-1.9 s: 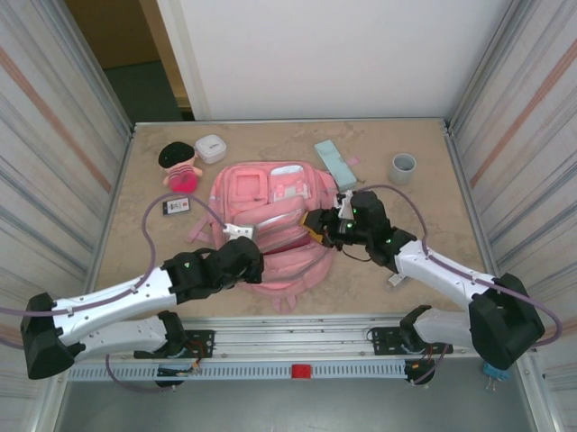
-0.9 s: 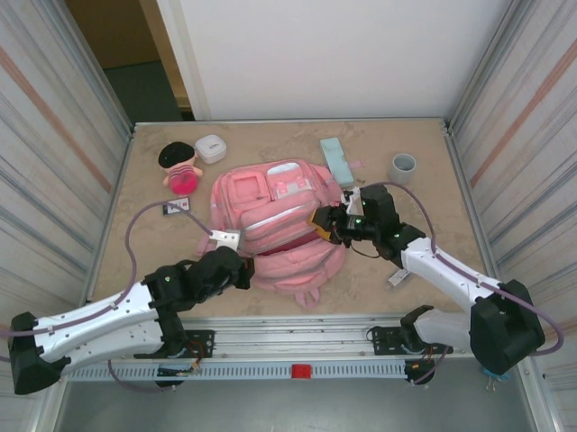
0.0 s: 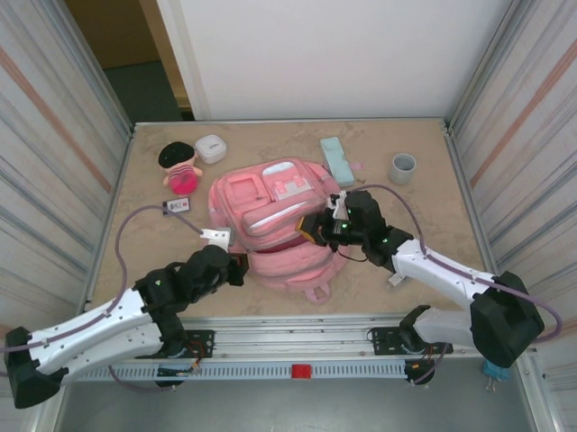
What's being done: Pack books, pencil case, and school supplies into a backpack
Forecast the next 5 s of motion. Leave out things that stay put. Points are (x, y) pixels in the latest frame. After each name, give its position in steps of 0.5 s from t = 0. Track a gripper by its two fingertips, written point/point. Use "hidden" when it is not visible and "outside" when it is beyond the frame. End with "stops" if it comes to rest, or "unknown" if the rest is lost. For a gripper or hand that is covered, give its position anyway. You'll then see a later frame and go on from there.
robot's left gripper: (246, 255)/(246, 255) (248, 259)/(249, 259) (236, 248)/(236, 248) (222, 231)/(222, 231) (203, 220)/(222, 215) (194, 231)/(212, 222) (198, 234)/(215, 223) (214, 221)/(234, 210) (227, 186)/(249, 176) (224, 172)/(245, 162) (221, 171)/(243, 160)
robot's right gripper: (297, 226)/(298, 228) (281, 233)/(289, 244) (279, 228)/(281, 230) (284, 221)/(285, 222) (276, 217)/(277, 218) (259, 219)/(262, 222) (260, 228)/(277, 240) (291, 209)/(315, 218) (320, 175)/(343, 181) (325, 161)/(346, 163) (321, 161)/(342, 161)

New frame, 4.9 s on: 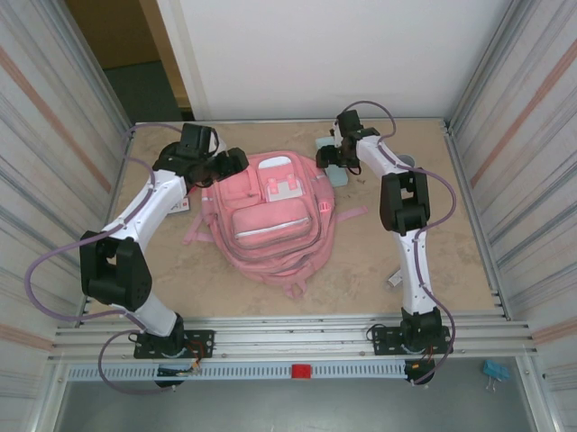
pink backpack: (268, 218) (268, 218) (268, 218) (268, 218) (268, 218) (268, 218) (273, 219) (278, 221) (279, 221) (279, 221) (276, 215)
light blue pencil case: (332, 162) (343, 159) (349, 163) (356, 171) (362, 202) (365, 208) (335, 221) (305, 235) (289, 236) hidden hidden
robot's left gripper: (221, 171)/(243, 161) (218, 172)/(240, 162) (221, 171)/(246, 165) (251, 203)/(269, 224) (268, 224)/(275, 252) (277, 234)/(277, 234) (286, 204)/(287, 205) (288, 198)/(289, 199) (287, 196)/(288, 196) (288, 195)/(288, 196) (281, 188)/(282, 188)
robot's right gripper: (321, 161)/(341, 161) (334, 159)/(350, 159) (339, 156)/(356, 157) (345, 174)/(362, 178) (351, 201)/(368, 207) (355, 206)/(371, 214) (341, 231)/(354, 242) (299, 227)/(311, 241) (295, 230)/(307, 243) (275, 221)/(282, 226) (267, 210)/(276, 217)

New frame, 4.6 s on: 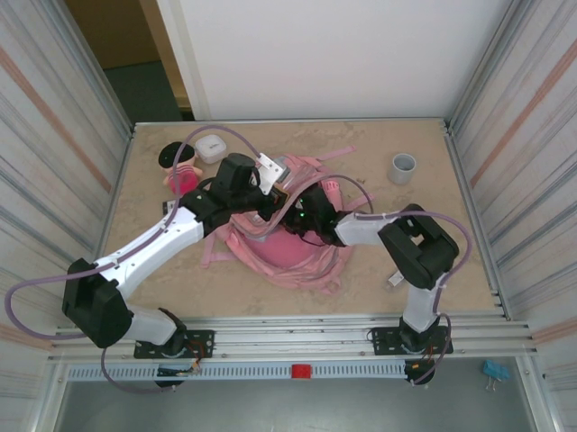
robot's left gripper: (287, 193)/(287, 194) (280, 188)/(281, 189) (234, 174)/(256, 178) (173, 215)/(190, 192) (165, 238)/(169, 211) (164, 219)/(166, 194) (167, 217)/(168, 195) (169, 218)/(170, 203) (172, 226)/(171, 206) (175, 223)/(174, 200) (176, 220)/(174, 195)
robot's right gripper: (268, 214)/(274, 219) (274, 212)/(284, 220) (314, 221)/(331, 231) (327, 215)/(347, 224) (321, 212)/(341, 221) (318, 207)/(337, 215) (317, 205)/(337, 214) (318, 205)/(338, 213) (307, 201)/(326, 209) stops

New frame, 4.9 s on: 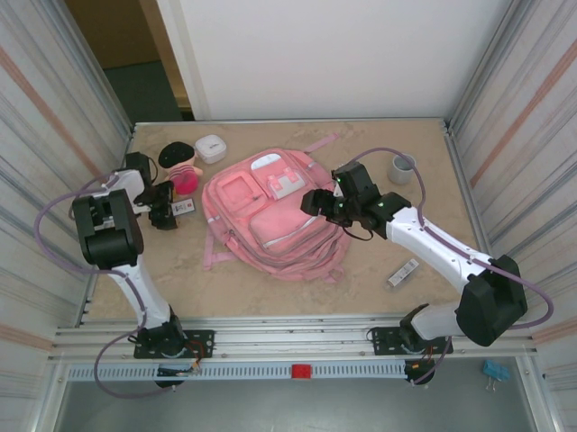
small black and white box: (180, 208) (181, 212) (184, 226) (187, 233) (187, 235) (198, 223) (224, 219) (253, 227) (269, 224) (281, 228) (322, 201)
robot's left gripper: (176, 222)/(174, 197) (175, 218)/(175, 199) (179, 243)/(181, 224) (185, 243)/(188, 220) (187, 245)/(190, 228) (191, 232)/(194, 216) (243, 243)/(247, 226) (256, 234)/(259, 216) (271, 232)/(274, 215) (277, 235)/(282, 213) (246, 223)/(272, 210)
robot's right gripper: (304, 204)/(323, 212) (305, 202)/(324, 210) (306, 201)/(325, 209) (306, 200)/(325, 208) (307, 199)/(327, 207) (304, 198)/(322, 206) (266, 219)/(280, 222) (267, 238)/(281, 239) (271, 235)/(279, 234) (283, 236)/(286, 235) (323, 213)/(325, 213)

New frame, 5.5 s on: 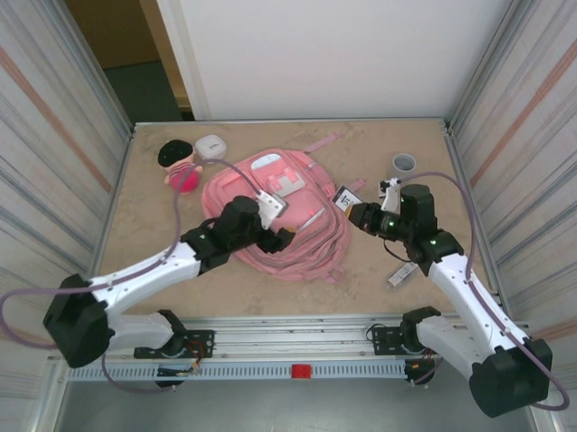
small black and white box: (347, 201) (344, 203) (340, 210) (335, 224) (329, 237) hidden hidden hidden (290, 223) hidden hidden
robot's left gripper: (271, 211)/(292, 229) (290, 225)/(302, 248) (289, 215)/(290, 217) (278, 213)/(280, 214) (280, 208)/(281, 209) (284, 204)/(286, 205) (283, 203)/(284, 203) (280, 201)/(282, 202) (282, 204)/(284, 205) (274, 203)/(297, 214) (229, 222)/(255, 223)
robot's right gripper: (346, 211)/(348, 213) (342, 213)/(345, 215) (344, 218)/(346, 220) (319, 231)/(322, 232) (335, 233)/(337, 234) (301, 246)/(303, 248) (277, 214)/(280, 218) (286, 217)/(293, 228) (298, 231)/(309, 241) (315, 226)/(332, 226) (293, 275)/(297, 252)

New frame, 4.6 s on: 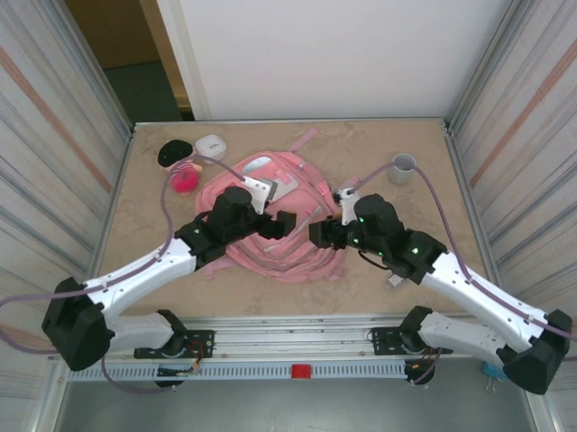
pink backpack: (273, 216) (273, 216) (273, 215) (279, 210) (281, 209) (281, 208) (280, 206) (281, 206) stops
robot's left gripper: (268, 202)/(293, 212) (223, 230)/(248, 229) (221, 239)/(243, 235) (224, 235)/(244, 234) (235, 239)/(250, 238) (242, 237)/(246, 237) (231, 238)/(241, 239) (236, 244)/(248, 243) (246, 237)/(246, 237) (245, 238)/(245, 238) (254, 240)/(254, 240)
robot's right gripper: (308, 226)/(326, 220) (296, 281)/(299, 256) (298, 266)/(298, 265) (312, 251)/(312, 249) (315, 251)/(315, 249) (316, 250)/(316, 248) (313, 247)/(313, 245) stops

